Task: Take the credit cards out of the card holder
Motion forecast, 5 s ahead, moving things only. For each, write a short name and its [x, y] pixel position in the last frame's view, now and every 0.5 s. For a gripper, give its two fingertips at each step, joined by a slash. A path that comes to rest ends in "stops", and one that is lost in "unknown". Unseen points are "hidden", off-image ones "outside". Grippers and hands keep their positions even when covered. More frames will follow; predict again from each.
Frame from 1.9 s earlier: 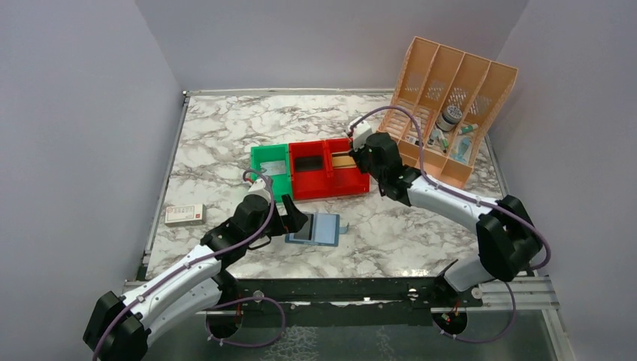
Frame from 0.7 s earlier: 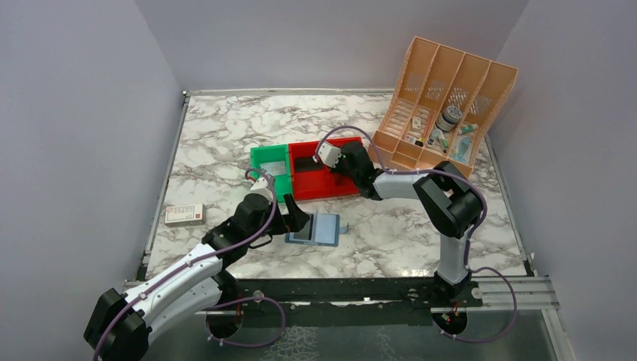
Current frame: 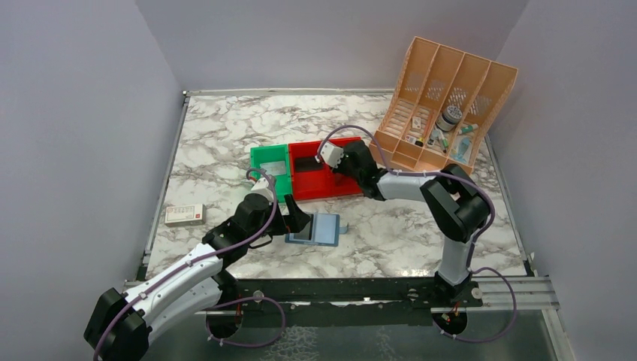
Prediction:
robot's left gripper: [286, 218]/[309, 217] [285, 218]/[309, 217] [285, 220]/[307, 219] [287, 222]/[304, 221] [291, 222]/[304, 222] [294, 223]/[303, 222] [294, 223]/[304, 222] [295, 224]/[303, 224] [302, 226]/[306, 226] stops
robot's right gripper: [345, 161]/[349, 155] [343, 153]/[348, 148] [334, 172]/[339, 170] [335, 208]/[338, 207] [326, 220]/[329, 220] [308, 225]/[311, 225] [310, 223]/[313, 223] [313, 223]/[317, 222] [317, 222]/[322, 222] stops

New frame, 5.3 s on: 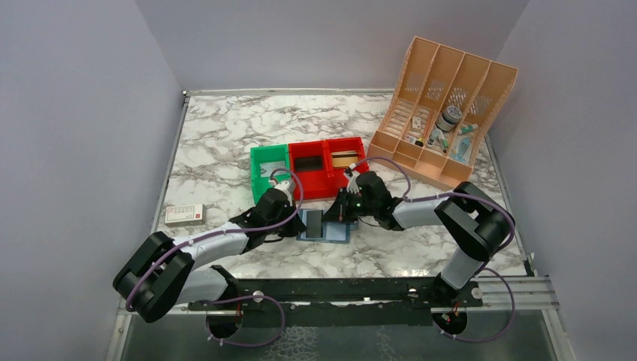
black credit card: [315, 224] [317, 226] [318, 228] [320, 228] [322, 227] [323, 226] [323, 226] [326, 226] [326, 226] [333, 217] [341, 205]
robot's left gripper: [305, 227]/[305, 227] [304, 227]/[304, 227] [304, 221]/[311, 221] [313, 227]/[318, 228] [316, 223]/[317, 223] stops
robot's right gripper: [322, 219]/[323, 219] [326, 221]/[326, 221] [326, 223]/[326, 223] [326, 222]/[327, 222] [330, 221]/[331, 221] [331, 220]/[332, 220] [328, 223]/[329, 223] [331, 221]/[332, 221] [329, 225]/[331, 225] [334, 217]/[335, 217] [343, 203]/[344, 203]

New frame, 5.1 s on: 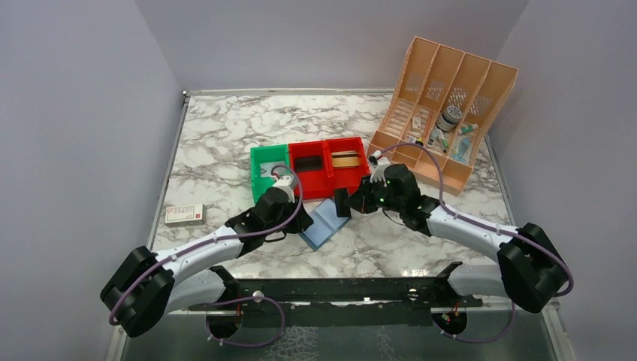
black credit card: [342, 202] [340, 193] [330, 183] [310, 168] hidden hidden hidden hidden hidden [309, 164] [309, 164]
robot's left gripper: [307, 220]/[312, 220] [292, 218]/[308, 218] [277, 222]/[300, 220] [267, 218]/[290, 215] [263, 220]/[287, 215] [262, 221]/[287, 217] [261, 218]/[284, 212] [260, 218]/[284, 213] [268, 219]/[292, 215] [280, 219]/[302, 217] [284, 221]/[306, 220]
robot's right gripper: [345, 202]/[346, 202] [349, 194]/[350, 193] [338, 185]/[339, 184] [315, 169]/[315, 168] [307, 167]/[308, 166] [309, 160]/[310, 159] [304, 163]/[304, 160] [305, 174]/[305, 160] [311, 151]/[322, 136] [333, 200]/[351, 190] [332, 212]/[346, 205]

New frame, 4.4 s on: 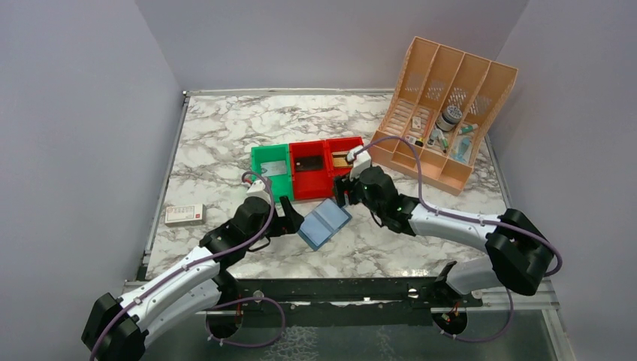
blue card holder: [323, 223] [323, 223] [320, 226] [315, 230] stops
robot's left gripper: [279, 219]/[302, 217] [283, 221]/[305, 219] [288, 223]/[309, 222] [292, 226]/[309, 225] [289, 238]/[305, 235] [295, 235]/[303, 234] [303, 235]/[305, 235] [305, 236]/[306, 236] [289, 233]/[304, 232] [285, 205]/[313, 205] [250, 169]/[283, 167]
robot's right gripper: [332, 188]/[351, 178] [332, 211]/[346, 204] [330, 216]/[342, 209] [332, 228]/[337, 225] [330, 236]/[334, 235] [327, 235]/[332, 234] [325, 235]/[327, 235] [319, 233]/[320, 233] [340, 218]/[351, 216] [362, 174]/[389, 170] [394, 148]/[425, 147]

